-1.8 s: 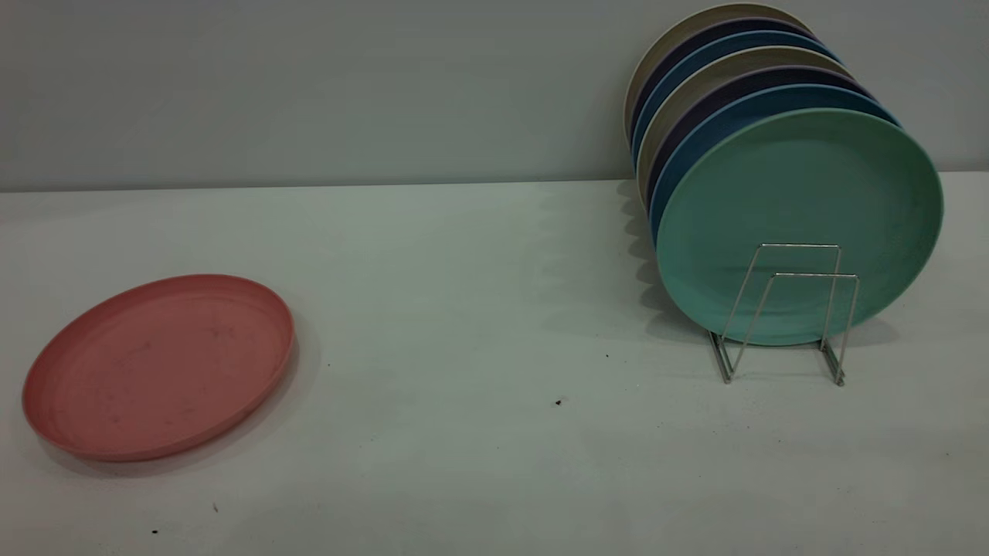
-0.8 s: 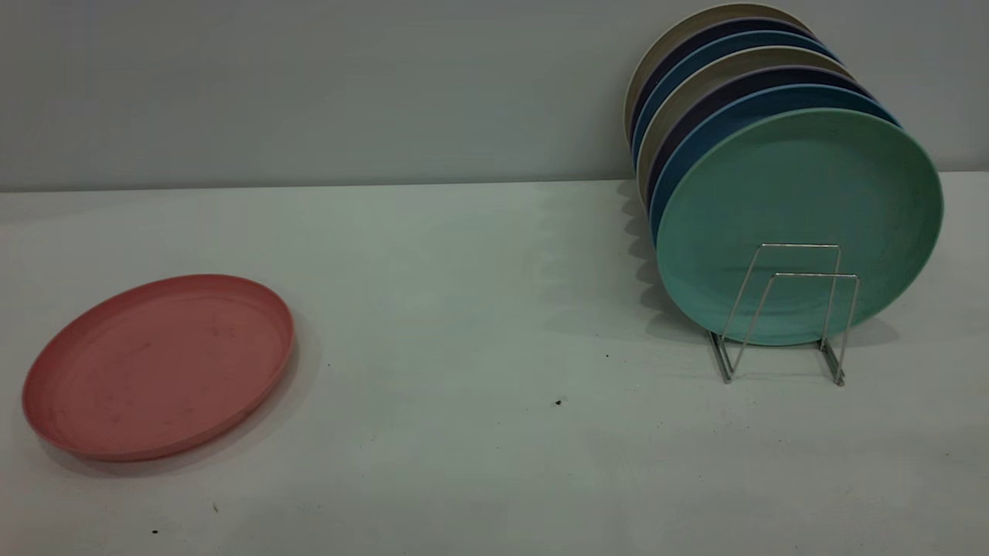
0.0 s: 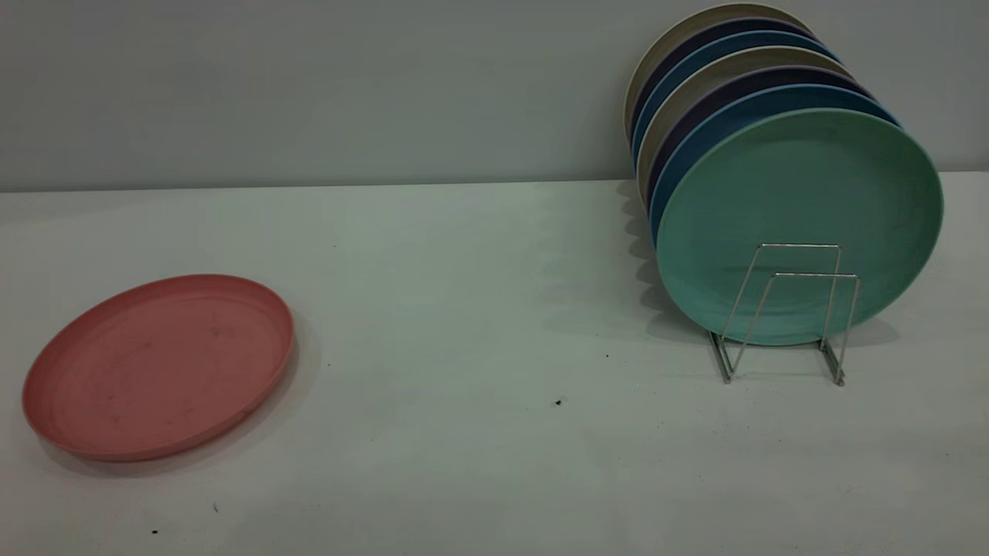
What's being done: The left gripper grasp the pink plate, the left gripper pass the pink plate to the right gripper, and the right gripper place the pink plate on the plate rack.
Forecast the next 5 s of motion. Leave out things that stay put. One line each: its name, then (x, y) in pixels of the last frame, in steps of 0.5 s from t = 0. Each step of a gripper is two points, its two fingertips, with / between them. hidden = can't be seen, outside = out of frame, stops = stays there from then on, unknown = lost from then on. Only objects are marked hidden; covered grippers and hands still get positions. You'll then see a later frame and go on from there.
robot's left gripper: outside outside outside outside outside outside outside/(29, 347) outside/(35, 343) outside/(34, 390) (19, 483)/(60, 445) (59, 415)/(84, 387)

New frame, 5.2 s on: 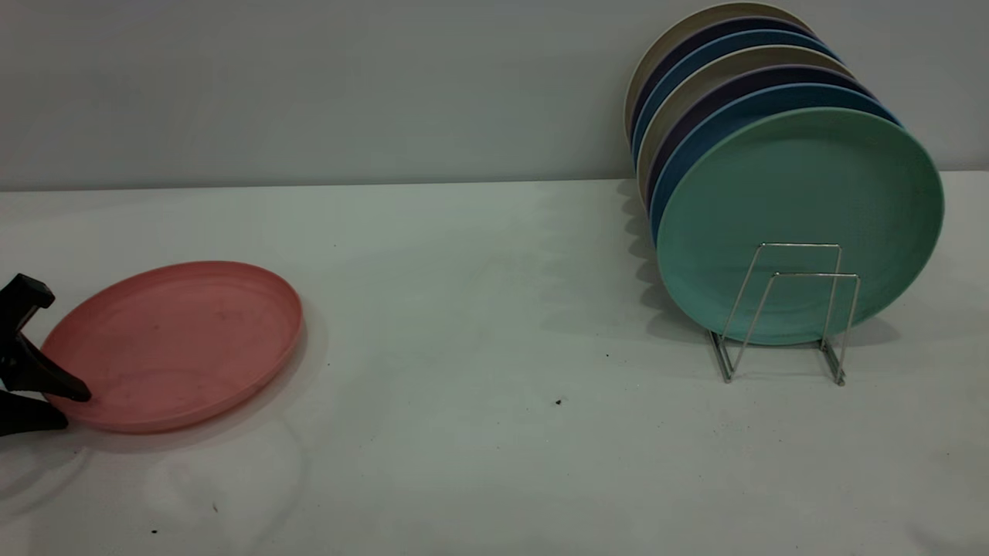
pink plate: (171, 346) (200, 321) (303, 256) (441, 282) (549, 256) (598, 273) (694, 258) (721, 286) (787, 256) (824, 211) (847, 149)
robot's left gripper: (62, 411)/(83, 386) (90, 386)/(91, 383) (188, 320)/(189, 318) (318, 317)/(319, 316) (413, 287)/(414, 286) (455, 298)/(457, 297) (538, 277)/(540, 276) (508, 279)/(512, 276) (349, 265)/(365, 248) (337, 287)/(353, 272) (336, 290)/(352, 275)
robot's right gripper: outside outside outside (840, 120)/(880, 137) (765, 195)/(801, 212) (738, 206)/(771, 226) (730, 226)/(758, 245) (762, 258)/(772, 261) (830, 207)/(837, 203) (854, 162)/(856, 151) (878, 86)/(877, 73)

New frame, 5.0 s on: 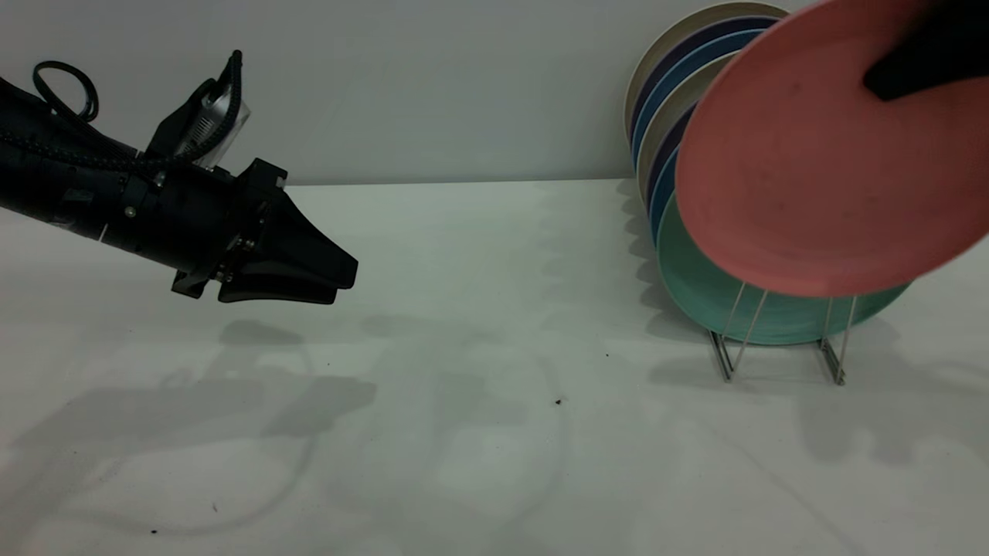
pink plate: (848, 144) (846, 146) (844, 148) (841, 151) (838, 154) (814, 252) stops
robot's left gripper: (335, 290)/(352, 275) (335, 292)/(351, 277) (333, 292)/(350, 278) (329, 293)/(347, 280) (329, 293)/(347, 280) (327, 294)/(345, 280) (306, 308)/(327, 294) (28, 278)/(66, 279) outside outside outside
robot's right gripper: (876, 83)/(875, 70) (867, 56)/(865, 43) (859, 88)/(858, 75) (857, 97)/(855, 85) (854, 106)/(851, 89) (851, 114)/(846, 91) (869, 66)/(886, 66) outside outside outside outside

